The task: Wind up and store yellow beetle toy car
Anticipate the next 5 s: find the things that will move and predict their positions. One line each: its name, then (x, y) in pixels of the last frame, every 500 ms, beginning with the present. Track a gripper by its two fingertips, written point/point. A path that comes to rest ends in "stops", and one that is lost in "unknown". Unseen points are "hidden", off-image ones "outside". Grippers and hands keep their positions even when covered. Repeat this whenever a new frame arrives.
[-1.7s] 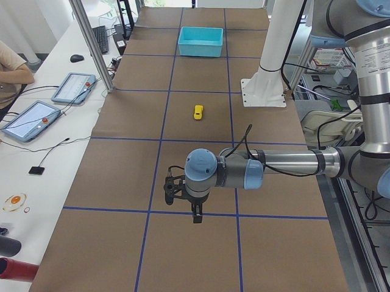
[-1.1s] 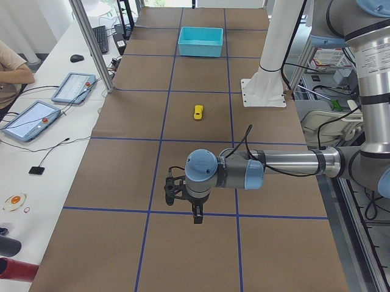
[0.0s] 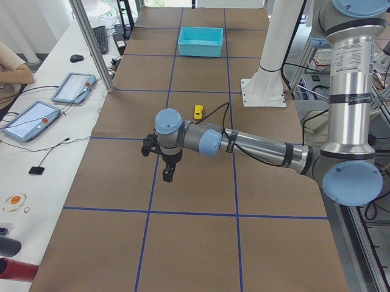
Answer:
robot's left gripper: (172, 183)/(178, 164) (168, 149)/(179, 137) (180, 122)/(192, 114) (186, 114)/(201, 112) (184, 107)/(199, 108) (189, 105)/(203, 105) (197, 106)/(211, 106) (196, 105)/(210, 106) (194, 106)/(208, 108) (195, 108)/(206, 109) (194, 108)/(204, 109)

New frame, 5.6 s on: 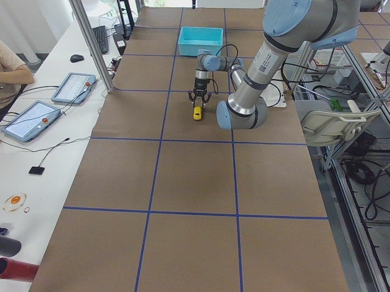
yellow beetle toy car: (197, 113) (192, 112) (186, 112) (182, 113) (183, 122) (184, 129) (185, 133) (182, 133) (180, 133) (179, 134) (178, 136)
robot's left gripper: (194, 109)/(202, 110) (190, 106)/(197, 108) (178, 103)/(186, 105) (178, 107)/(186, 108) (179, 115)/(188, 116) (180, 123)/(188, 124) (181, 127)/(190, 128) (178, 126)/(186, 128) (176, 127)/(184, 129) (175, 128)/(183, 130) (175, 131)/(184, 133)

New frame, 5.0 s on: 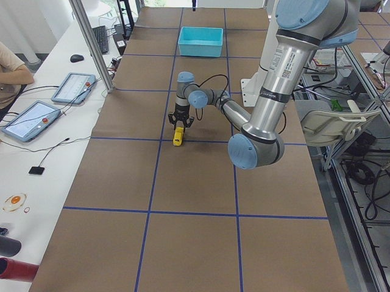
yellow beetle toy car: (178, 136) (179, 139) (180, 142) (181, 144) (182, 145) (182, 147) (182, 149) (182, 152) stops
robot's left gripper: (175, 131)/(184, 133) (176, 135)/(185, 137) (177, 138)/(185, 140) (179, 138)/(187, 140) (179, 139)/(187, 140) (179, 141)/(187, 142) (179, 143)/(188, 144) (179, 146)/(188, 147) (180, 148)/(188, 150) (179, 151)/(188, 152) (179, 153)/(187, 155)

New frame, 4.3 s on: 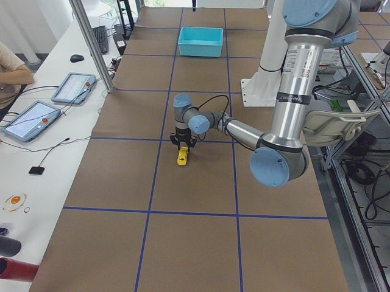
yellow beetle toy car: (183, 156) (183, 154) (184, 151) (185, 144) (192, 113) (199, 82) (204, 60) stops
robot's left gripper: (180, 150)/(188, 151) (179, 152)/(187, 154) (179, 154)/(188, 156) (175, 152)/(191, 155) (175, 152)/(191, 155) (174, 152)/(190, 155) (172, 152)/(188, 155) (162, 158)/(179, 155) (156, 172)/(171, 161) (163, 205)/(172, 186) (164, 217)/(171, 195)
robot's right gripper: (193, 15)/(192, 10) (193, 15)/(192, 10) (193, 15)/(192, 10) (193, 15)/(192, 10) (193, 15)/(192, 10) (193, 15)/(192, 11) (193, 15)/(192, 11) (191, 16)/(190, 11) (190, 15)/(188, 11) (192, 15)/(188, 11) (205, 30)/(195, 26)

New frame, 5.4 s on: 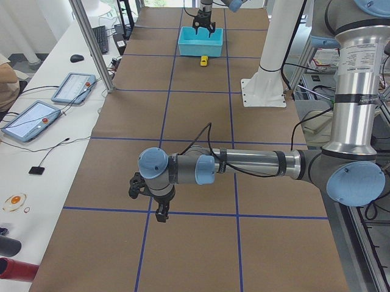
yellow beetle toy car: (204, 60) (204, 60) (204, 60) (204, 60) (205, 60) (205, 61) (205, 58) (204, 46) (202, 35) stops
robot's left gripper: (166, 217)/(171, 195) (166, 217)/(171, 195) (166, 217)/(172, 195) (167, 218)/(172, 196) (168, 220)/(174, 197) (170, 221)/(175, 199) stops
robot's right gripper: (209, 39)/(197, 36) (208, 53)/(196, 51) (211, 58)/(199, 57) (211, 61)/(199, 60) (211, 61)/(200, 60) (211, 62)/(200, 61) (208, 62)/(203, 62) (206, 55)/(200, 54) (202, 38)/(196, 38) (205, 34)/(200, 34) (203, 38)/(198, 39)

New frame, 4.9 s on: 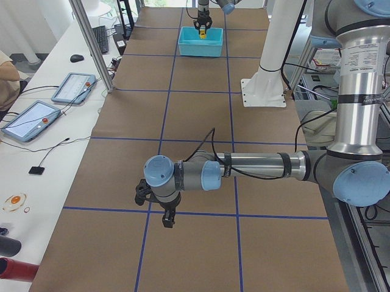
yellow beetle toy car: (202, 33) (202, 39) (202, 42) stops
robot's right gripper: (204, 37)/(199, 38) (204, 42)/(199, 42) (205, 45)/(200, 46) (207, 45)/(198, 45) (204, 36)/(192, 35) (194, 17)/(185, 12) (192, 7)/(189, 2) (195, 6)/(195, 1) stops

